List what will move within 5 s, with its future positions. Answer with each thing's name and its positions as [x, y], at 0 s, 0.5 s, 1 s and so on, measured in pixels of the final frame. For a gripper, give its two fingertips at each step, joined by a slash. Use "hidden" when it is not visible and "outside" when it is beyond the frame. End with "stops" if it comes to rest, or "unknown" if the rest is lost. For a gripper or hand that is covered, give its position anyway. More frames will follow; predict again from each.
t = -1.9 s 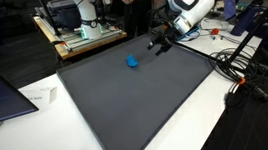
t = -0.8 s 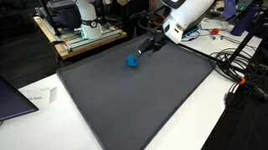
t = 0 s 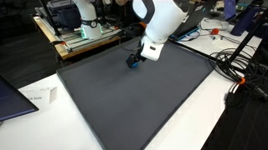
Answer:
gripper: [129, 67]/[142, 62] [125, 72]/[138, 66] [120, 72]/[132, 63] [121, 71]/[132, 61] [122, 70]/[132, 59] [120, 68]/[130, 57] [121, 67]/[129, 55] [117, 66]/[126, 54] [116, 64]/[126, 53] [115, 60]/[125, 49] [115, 53]/[127, 44]

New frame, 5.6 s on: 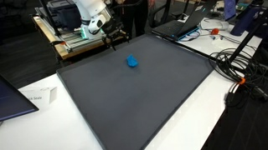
gripper: [116, 50]/[128, 43] [115, 47]/[128, 42] [116, 43]/[130, 39] [124, 38]/[136, 34] [134, 39]/[142, 35] [136, 48]/[140, 42] [137, 56]/[137, 50] [136, 62]/[135, 55] [135, 66]/[133, 59] [136, 66]/[134, 61] [135, 65]/[134, 64]

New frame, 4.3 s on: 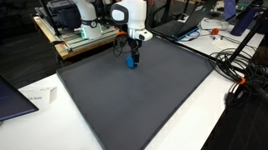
blue clay lump: [131, 62] [132, 62] [131, 61] [131, 53] [134, 39] [135, 21] hidden hidden hidden [118, 72] [106, 70]
gripper: [135, 66]/[133, 60] [135, 66]/[134, 63] [132, 64]/[132, 63] [132, 54]/[132, 54] [135, 40]/[136, 39] [135, 20]/[135, 19] outside outside outside outside outside

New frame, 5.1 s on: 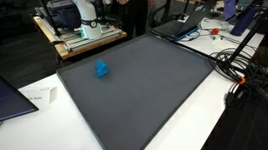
gripper: outside outside outside/[140, 3] [114, 13]/[134, 21] [113, 37]/[131, 44] [105, 44]/[123, 50] [107, 46]/[121, 48] [107, 51]/[119, 50] [108, 57]/[118, 55] [110, 61]/[119, 58] [114, 64]/[121, 59]

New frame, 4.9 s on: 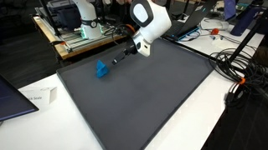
gripper: [113, 64]/[120, 59] [114, 66]/[121, 61] [113, 67]/[119, 62] [111, 70]/[118, 63] [104, 68]/[112, 61] [103, 65]/[112, 58] [99, 65]/[108, 58] [95, 64]/[105, 56] [88, 60]/[100, 52] [89, 56]/[102, 48] [86, 57]/[100, 50]

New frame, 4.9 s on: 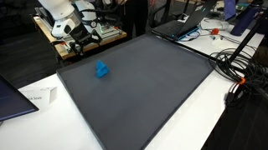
gripper: [87, 57]/[100, 49] [81, 57]/[95, 51] [81, 57]/[94, 52] [83, 56]/[95, 52] [82, 58]/[92, 58] [82, 63]/[89, 66] [81, 67]/[87, 73] [81, 70]/[87, 78] [81, 68]/[86, 77] [80, 65]/[85, 74] [80, 65]/[85, 73]

